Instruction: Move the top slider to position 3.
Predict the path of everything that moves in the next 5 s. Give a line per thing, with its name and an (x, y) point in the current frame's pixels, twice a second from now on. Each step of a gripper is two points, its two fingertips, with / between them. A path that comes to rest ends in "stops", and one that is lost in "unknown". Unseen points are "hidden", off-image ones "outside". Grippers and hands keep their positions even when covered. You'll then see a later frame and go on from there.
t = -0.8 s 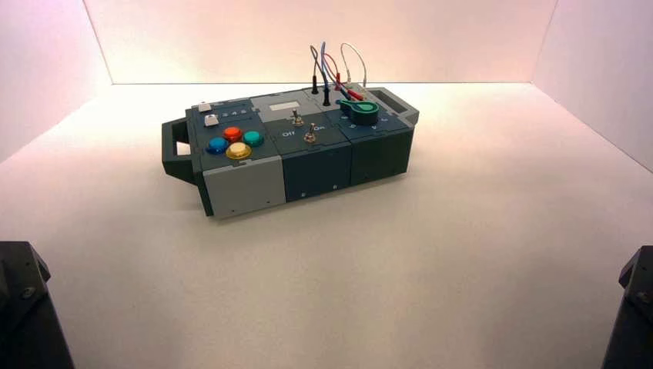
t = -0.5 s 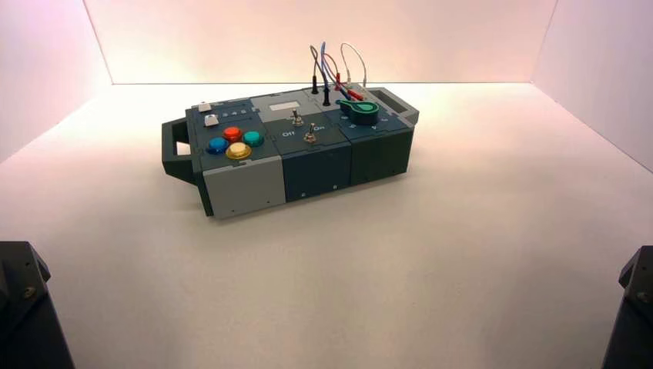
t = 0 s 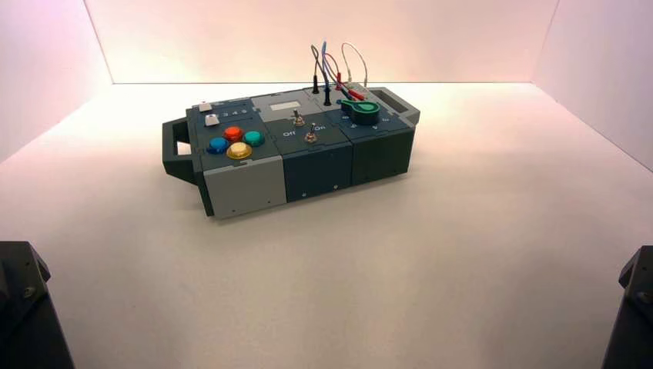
white slider knob: (205, 106) (205, 106) (205, 106) (205, 106) (205, 106) (205, 106) (205, 106) (206, 106) (210, 106) (217, 104) (220, 104)
robot's left gripper: outside (160, 29)/(160, 29) (171, 63)/(171, 63) (179, 86)/(179, 86) (185, 92)/(185, 92) (187, 91)/(187, 91) (191, 99)/(191, 99) (194, 102)/(194, 102) (202, 98)/(202, 98) (209, 100)/(209, 100) (216, 99)/(216, 99)
robot's right gripper: outside (488, 5)/(489, 5) (434, 12)/(434, 12) (413, 24)/(414, 24) (404, 29)/(405, 29) stops

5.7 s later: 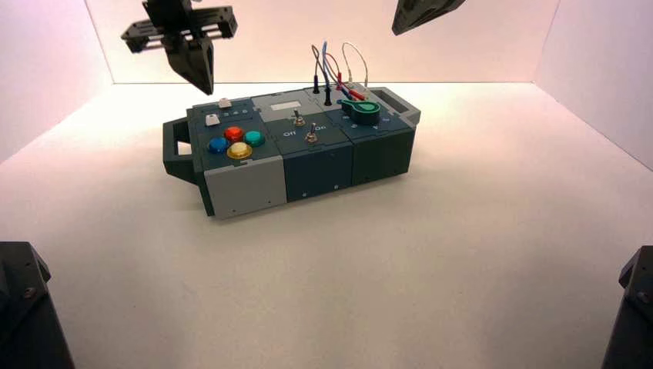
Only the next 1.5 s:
robot's left gripper: (210, 86)/(210, 86) (201, 86)/(201, 86) (211, 67)/(211, 67) (211, 60)/(211, 60)
robot's right gripper: (404, 28)/(404, 28) (404, 36)/(404, 36) (404, 45)/(404, 45) (404, 48)/(404, 48)

